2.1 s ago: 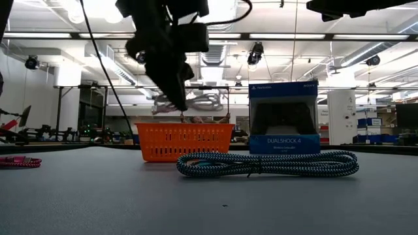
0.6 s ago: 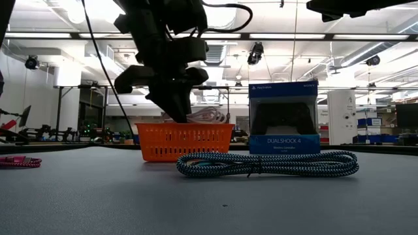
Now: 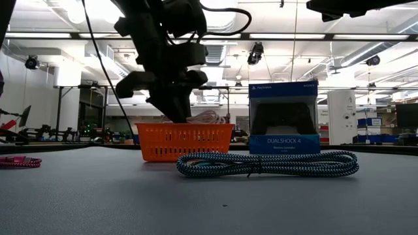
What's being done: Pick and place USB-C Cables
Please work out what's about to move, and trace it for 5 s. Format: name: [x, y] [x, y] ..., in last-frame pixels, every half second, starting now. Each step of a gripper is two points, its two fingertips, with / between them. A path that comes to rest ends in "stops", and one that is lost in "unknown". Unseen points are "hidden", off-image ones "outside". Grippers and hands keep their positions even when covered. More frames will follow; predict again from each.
pale pink coiled cable: [193, 120] [193, 123] [192, 124] [192, 126] [190, 127] [187, 129] [185, 130] [185, 132] [184, 140] [184, 145] [184, 146]
robot's left gripper: [192, 126]/[190, 126] [191, 128]/[190, 129] [192, 128]/[189, 129] [192, 128]/[188, 130] [191, 128]/[187, 130] [189, 129]/[186, 131] [188, 130]/[184, 131] [188, 127]/[185, 129] [191, 126]/[182, 130] [188, 106]/[179, 111] [135, 82]/[131, 75]

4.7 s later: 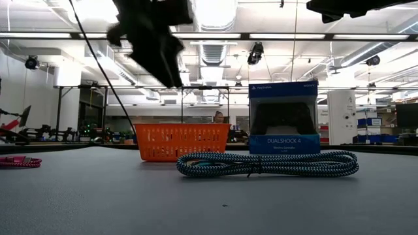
magenta braided cable: [12, 162] [12, 162] [10, 162] [8, 161] [11, 161] [52, 117] [155, 3] [175, 7] [195, 11] [199, 11] [199, 10]
robot's left gripper: [183, 87]/[178, 87] [86, 99]/[80, 92] outside outside outside [68, 116]/[68, 116] outside outside outside outside outside
robot's right gripper: [305, 16]/[304, 16] [305, 16]/[304, 16] [305, 15]/[303, 15] [305, 15]/[303, 15] [305, 18]/[304, 19] [300, 25]/[299, 26] [276, 10]/[275, 12] outside outside outside outside

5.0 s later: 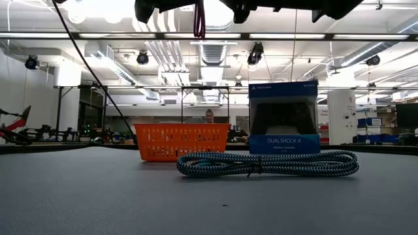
magenta braided cable: [199, 10] [202, 15] [204, 20] [217, 25] [249, 34] [262, 52] [239, 69] [218, 85] [206, 99] [195, 112] [195, 119]
robot's left gripper: outside outside [199, 2]/outside [179, 20]/[183, 15] [153, 22]/[158, 15] [151, 14]/[156, 7] [147, 9]/[150, 1] [143, 7]/outside stops
robot's right gripper: outside outside/[198, 0] [198, 1]/[198, 1] [202, 14]/[201, 14] [245, 54]/[245, 54] [250, 63]/[250, 63] [236, 83]/[236, 83] [202, 96]/[202, 96] [180, 113]/[180, 113] [179, 120]/[179, 120] [183, 132]/[184, 132]

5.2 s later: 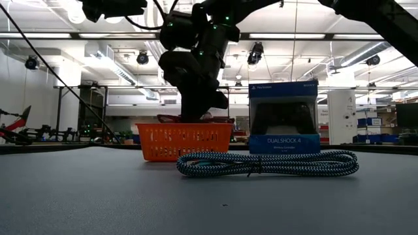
magenta braided cable: [195, 120] [190, 126] [187, 137] stops
robot's left gripper: [142, 8]/[146, 1] [143, 9]/[146, 1] [143, 9]/[146, 1] [143, 9]/[147, 1] [146, 15]/[150, 5] [172, 19]/[175, 4] [201, 2]/outside outside [251, 57]/[263, 39] [272, 96]/[290, 87] [276, 130]/[293, 126]
robot's right gripper: [183, 132]/[185, 133] [180, 131]/[182, 133] [178, 129]/[185, 134] [179, 96]/[184, 104] [225, 84]/[221, 92] [274, 59]/[262, 67] [276, 26]/[267, 31] [293, 4]/[285, 9] [307, 4]/[297, 8] [312, 10]/[303, 15] [311, 15]/[301, 19]

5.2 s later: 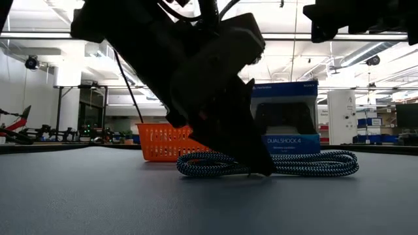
blue braided cable: [268, 164] [265, 164] [253, 119] [236, 86] [217, 59] [205, 55] [200, 85] [197, 103] [194, 113] [192, 118] [192, 120]
robot's left gripper: [260, 159]/[273, 160] [261, 164]/[262, 165] [251, 136]/[251, 136] [212, 21]/[212, 19] [201, 33]/[200, 32] [199, 65]/[198, 65] [191, 98]/[190, 98] [197, 95]/[196, 95] [191, 111]/[190, 111] [188, 117]/[187, 118] [189, 117]/[185, 119]
robot's right gripper: [310, 17]/[301, 21] [310, 19]/[301, 24] [309, 20]/[302, 24] [308, 23]/[303, 25] [307, 25]/[303, 27] [307, 26]/[303, 28] [305, 28]/[301, 30] stops

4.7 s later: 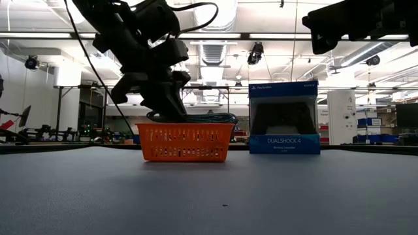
blue braided cable: [192, 118] [191, 121] [191, 121] [188, 124] [185, 128] stops
robot's left gripper: [188, 117]/[187, 118] [194, 108]/[189, 110] [191, 90]/[190, 90] [190, 122]/[189, 122] [185, 126]/[185, 126] [184, 128]/[184, 128] [176, 104]/[176, 104] [172, 126]/[172, 126] [174, 116]/[174, 116] [174, 89]/[174, 88] [159, 107]/[159, 107]
robot's right gripper: [303, 30]/[300, 32] [303, 30]/[300, 32] [298, 44]/[295, 46] [293, 48]/[291, 50] [279, 33]/[277, 35] [263, 59]/[263, 61] [258, 62]/[257, 63] [260, 67]/[259, 69] stops

